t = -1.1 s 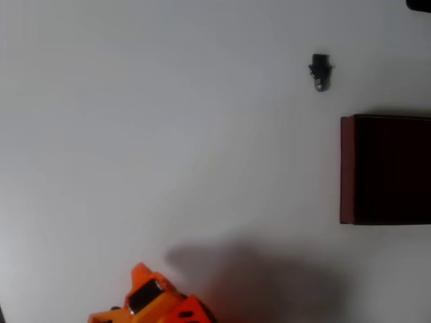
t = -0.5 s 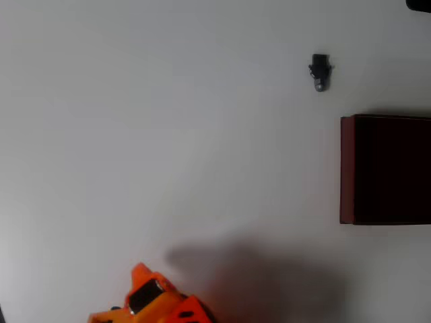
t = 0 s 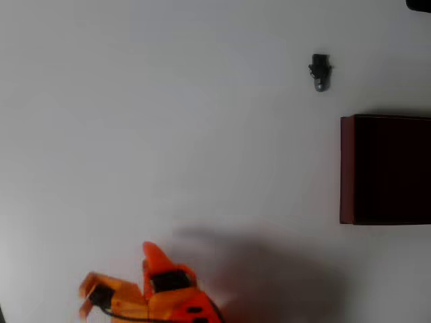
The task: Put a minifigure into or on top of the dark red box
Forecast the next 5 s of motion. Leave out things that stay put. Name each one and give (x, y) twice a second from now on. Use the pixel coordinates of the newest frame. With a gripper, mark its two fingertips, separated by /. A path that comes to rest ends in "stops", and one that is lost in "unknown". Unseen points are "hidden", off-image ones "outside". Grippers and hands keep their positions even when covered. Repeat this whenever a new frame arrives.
orange robot gripper: (145, 261)/(146, 243) (164, 229)/(185, 214) (220, 161)/(247, 150) (283, 106)/(310, 98) (306, 82)/(332, 76) (309, 79)/(334, 76) (311, 76)/(334, 75) (312, 75)/(328, 75) (320, 83)/(336, 83) (357, 124)/(374, 124) (394, 166)/(412, 164)

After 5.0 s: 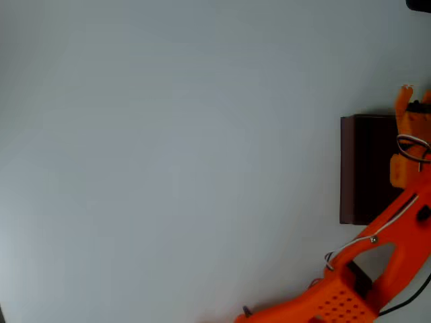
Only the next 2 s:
orange robot gripper: (394, 166)/(412, 164) (398, 191)/(421, 183) (325, 218)/(344, 210) (233, 246)/(246, 238) (140, 274)/(148, 267)

